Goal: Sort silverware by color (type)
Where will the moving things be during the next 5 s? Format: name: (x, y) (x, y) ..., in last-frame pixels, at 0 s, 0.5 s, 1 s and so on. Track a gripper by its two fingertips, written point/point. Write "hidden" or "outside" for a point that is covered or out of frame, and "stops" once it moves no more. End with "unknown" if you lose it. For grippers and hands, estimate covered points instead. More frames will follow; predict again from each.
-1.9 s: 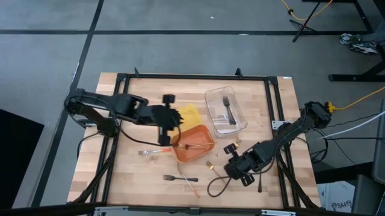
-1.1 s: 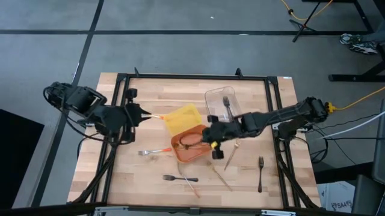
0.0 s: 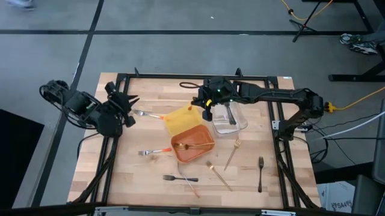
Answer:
silver fork with orange handle: (193, 104) (191, 106) (189, 107) (188, 109) (186, 115) (186, 119) (186, 120) (186, 121) stops
robot's left gripper: (138, 97)/(139, 98) (146, 104)/(147, 105) (154, 102)/(155, 103) (167, 100)/(168, 102) (173, 108)/(174, 109) stops
robot's right gripper: (192, 104)/(192, 103) (185, 105)/(185, 105) (184, 107)/(184, 106) (184, 108)/(184, 107) (188, 113)/(188, 113) (194, 113)/(194, 112) stops

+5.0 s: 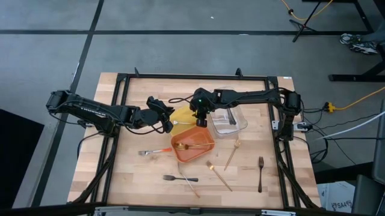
robot's right gripper: (193, 115)/(193, 111) (193, 110)/(194, 105) (200, 109)/(200, 104) (213, 126)/(215, 121) (230, 143)/(233, 139) (245, 153)/(249, 150) (260, 162)/(265, 160) (260, 168)/(265, 166) stops

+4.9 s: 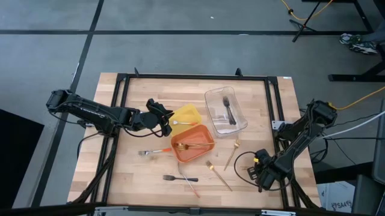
black fork: (260, 174) (260, 174) hidden hidden (238, 176) (228, 171) (221, 146) (227, 118) (234, 102) (230, 108) (227, 111)
robot's right gripper: (259, 170)/(263, 168) (259, 170)/(263, 168) (261, 169)/(261, 169) (259, 170)/(259, 170) (246, 173)/(246, 173) (223, 171)/(223, 171) (218, 146)/(218, 146) (223, 105)/(223, 105) (233, 98)/(233, 98) (229, 103)/(229, 103) (228, 106)/(228, 106)

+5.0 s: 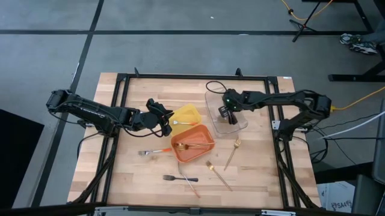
robot's left gripper: (173, 111)/(174, 113) (173, 111)/(174, 113) (173, 111)/(174, 113) (173, 111)/(174, 113) (172, 112)/(173, 113) (172, 110)/(173, 112) (170, 106)/(171, 107) (157, 102)/(158, 104) (155, 106)/(156, 107) (153, 105)/(154, 107) (153, 107)/(153, 110)
robot's right gripper: (228, 106)/(228, 106) (228, 106)/(228, 106) (227, 106)/(229, 106) (225, 107)/(227, 106) (218, 98)/(220, 97) (208, 96)/(210, 94) (204, 113)/(206, 110) stops

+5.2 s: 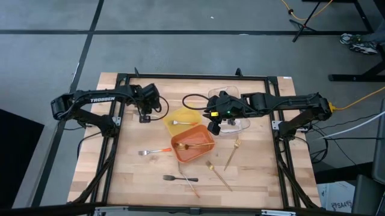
silver fork with orange handle: (147, 115) (144, 115) (144, 116) (144, 116) (148, 115) (158, 110) (169, 101) (176, 105) (183, 109) (188, 114) (187, 120)
robot's left gripper: (152, 108)/(152, 111) (148, 113)/(148, 115) (148, 115)/(148, 117) (148, 115)/(148, 117) (148, 116)/(148, 116) (152, 113)/(152, 113) (166, 102)/(166, 102) (179, 102)/(179, 102) (184, 112)/(184, 112) (186, 119)/(186, 120) (184, 120)/(184, 121)

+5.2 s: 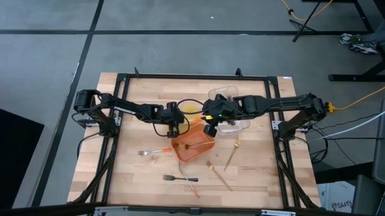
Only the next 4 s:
robot's left gripper: (182, 121)/(182, 121) (181, 121)/(181, 122) (181, 120)/(181, 123) (181, 120)/(181, 123) (187, 117)/(187, 119) (178, 107)/(178, 110) (158, 105)/(159, 108) (148, 106)/(148, 110) (141, 105)/(141, 108)
robot's right gripper: (202, 117)/(203, 115) (202, 118)/(203, 115) (202, 118)/(203, 115) (202, 118)/(203, 115) (206, 120)/(207, 117) (222, 116)/(223, 113) (233, 127)/(235, 124) (217, 140)/(220, 139) (217, 155)/(220, 155)

